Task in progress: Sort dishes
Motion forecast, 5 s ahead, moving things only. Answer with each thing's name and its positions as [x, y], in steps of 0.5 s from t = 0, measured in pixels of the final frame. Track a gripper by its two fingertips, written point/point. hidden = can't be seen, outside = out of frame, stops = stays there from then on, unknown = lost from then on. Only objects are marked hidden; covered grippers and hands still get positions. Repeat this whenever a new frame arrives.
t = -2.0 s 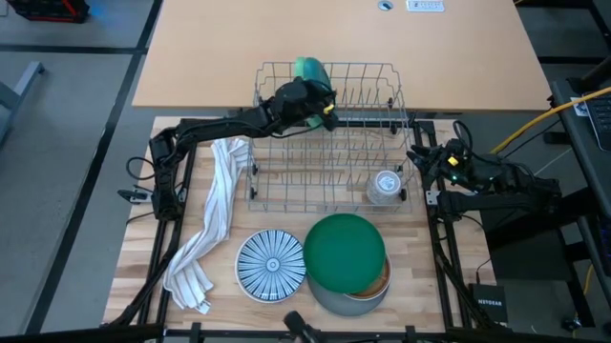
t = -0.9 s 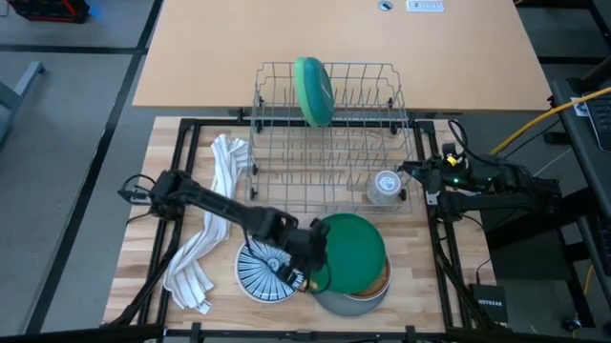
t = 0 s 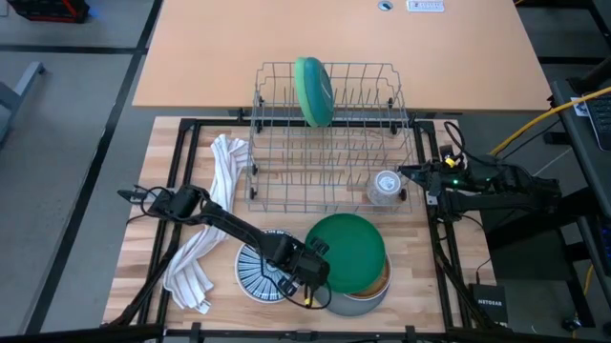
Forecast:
dark green plate: [344, 252] [345, 250] [351, 241] [361, 206] [363, 148] [361, 96] [355, 86] [350, 84] [346, 86] [341, 92] [337, 98]
robot's left gripper: [317, 267]/[312, 273] [316, 270]/[315, 270] [324, 266]/[324, 266] [342, 242]/[342, 242] [362, 163]/[362, 163] [361, 111]/[361, 111] [359, 98]/[359, 98] [358, 95]/[358, 95] [352, 98]/[352, 98] [348, 103]/[348, 104] [341, 104]/[344, 105]
robot's right gripper: [401, 172]/[402, 169] [401, 172]/[402, 169] [401, 171]/[402, 167] [408, 155]/[408, 150] [409, 150]/[410, 145] [409, 150]/[410, 145] [408, 151]/[410, 146] stops

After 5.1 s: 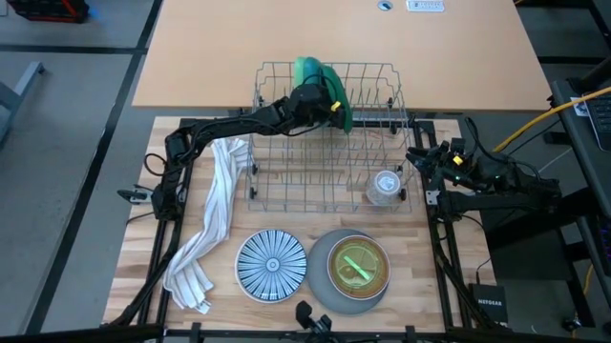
dark green plate: [336, 99] [340, 91] [343, 82] [346, 78] [347, 79] [345, 89] stops
robot's left gripper: [341, 104]/[344, 105] [350, 109]/[350, 109] [351, 104]/[351, 104] [355, 105]/[355, 105] [354, 104]/[354, 104] [348, 113]/[349, 113] [348, 110]/[351, 111] [346, 100]/[350, 99] [339, 93]/[342, 90] stops

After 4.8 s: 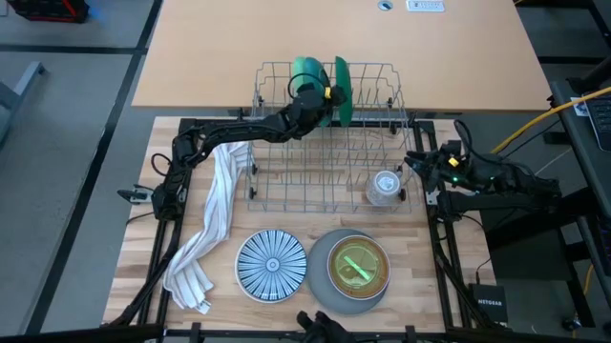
robot's left gripper: [338, 91]/[342, 89] [336, 98]/[342, 96] [334, 102]/[340, 102] [332, 112]/[338, 113] [353, 177]/[356, 185] [335, 232]/[337, 240] [315, 264]/[318, 272] [322, 280]/[323, 288] [318, 295]/[315, 303] [317, 294]/[314, 300] [319, 287]/[315, 292]
robot's right gripper: [404, 159]/[407, 154] [403, 162]/[406, 157] [403, 162]/[406, 157] [403, 162]/[406, 158] [401, 171]/[402, 168] [401, 173]/[402, 171] [400, 178]/[401, 176] [395, 205]/[396, 207] [379, 213]/[384, 215] [373, 216]/[378, 218] [370, 210]/[374, 212]

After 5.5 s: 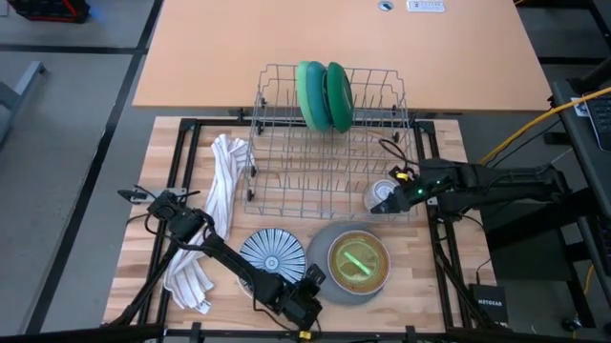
gray plate: [346, 263] [352, 267] [352, 282] [352, 293] [354, 286] [355, 280] [355, 278] [354, 278] [353, 278] [353, 280] [350, 291]
yellow-green bowl: [359, 262] [361, 256] [352, 269] [350, 278] [352, 270] [353, 264] [353, 262] [353, 259] [353, 254] [351, 249] [353, 236]
robot's left gripper: [320, 288]/[319, 289] [331, 296]/[331, 296] [333, 322]/[333, 322] [337, 333]/[337, 333] [343, 322]/[343, 322] [346, 315]/[346, 315] [346, 316]/[346, 316] [346, 316]/[346, 316] [346, 316]/[346, 316] [350, 316]/[350, 316] [345, 332]/[345, 332]
robot's right gripper: [371, 212]/[372, 211] [371, 212]/[371, 210] [371, 212]/[371, 210] [375, 220]/[374, 218] [389, 253]/[386, 248] [384, 275]/[383, 266] [381, 277]/[379, 267] [384, 282]/[381, 272] [381, 281]/[378, 271] [377, 277]/[374, 266] [372, 269]/[371, 259]

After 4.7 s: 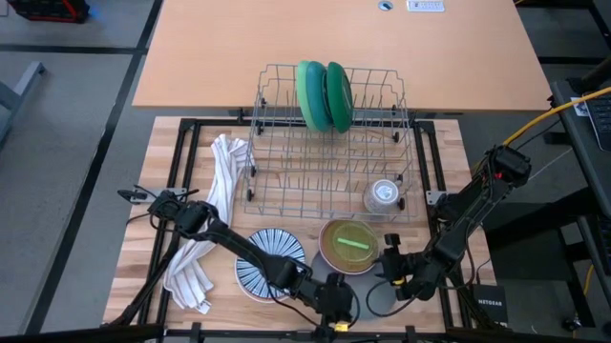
gray plate: [353, 281] [348, 297] [351, 297] [355, 292] [358, 291] [360, 289] [363, 287] [365, 286] [366, 288] [364, 289] [369, 289]
yellow-green bowl: [349, 247] [356, 229] stops
robot's left gripper: [351, 321]/[351, 321] [341, 340]/[341, 340] [345, 338]/[345, 338] [356, 329]/[356, 329] [363, 328]/[363, 328] [366, 322]/[366, 322] [373, 322]/[373, 322] [371, 321]/[371, 322] [368, 317]/[368, 322] stops
robot's right gripper: [374, 273]/[372, 263] [371, 268]/[370, 258] [381, 285]/[378, 274] [397, 310]/[394, 298] [400, 313]/[396, 302] [402, 318]/[398, 306] [393, 312]/[390, 301] [392, 311]/[391, 309] [391, 314]/[390, 311] [390, 318]/[389, 315] [395, 325]/[392, 318]

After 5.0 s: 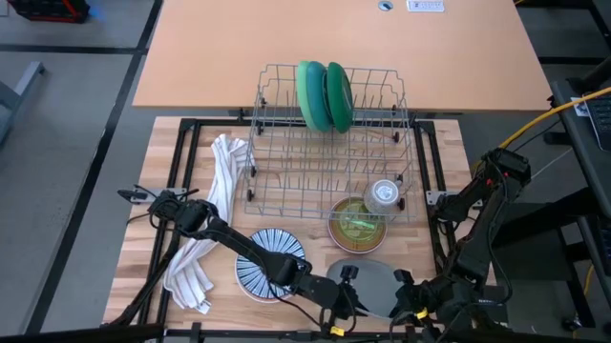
gray plate: [369, 289] [372, 299] [387, 294] [385, 244] [374, 164] [362, 85] [356, 82] [353, 85] [353, 90] [353, 95] [353, 97]
robot's left gripper: [365, 317]/[365, 318] [365, 327]/[365, 327] [376, 316]/[376, 316] [393, 237]/[393, 237] [379, 116]/[379, 116] [354, 67]/[354, 67] [347, 64]/[347, 64] [345, 66]/[345, 66] [346, 73]/[346, 73] [346, 77]/[346, 77] [346, 80]/[346, 79]
robot's right gripper: [395, 325]/[392, 318] [405, 336]/[399, 322] [421, 286]/[415, 270] [440, 229]/[435, 214] [443, 177]/[439, 164] [438, 156]/[438, 143] [436, 141]/[438, 129] [431, 140]/[435, 129] [426, 150]/[430, 138] stops

